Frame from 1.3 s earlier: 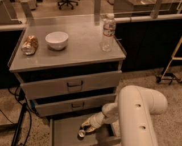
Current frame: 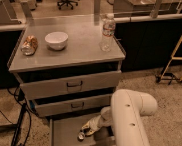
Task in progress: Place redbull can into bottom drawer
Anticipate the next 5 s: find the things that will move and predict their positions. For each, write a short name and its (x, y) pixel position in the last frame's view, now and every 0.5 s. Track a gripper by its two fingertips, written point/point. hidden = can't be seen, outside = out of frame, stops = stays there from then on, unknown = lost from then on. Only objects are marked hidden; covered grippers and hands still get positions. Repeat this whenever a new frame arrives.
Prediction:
robot gripper with yellow fingers: (82, 129)/(86, 134) (83, 128)/(87, 133) (82, 127)/(86, 133) (81, 126)/(85, 132) (81, 126)/(85, 132) (82, 126)/(85, 132) (83, 127)/(86, 133) (83, 128)/(86, 134) (84, 128)/(86, 134) stops

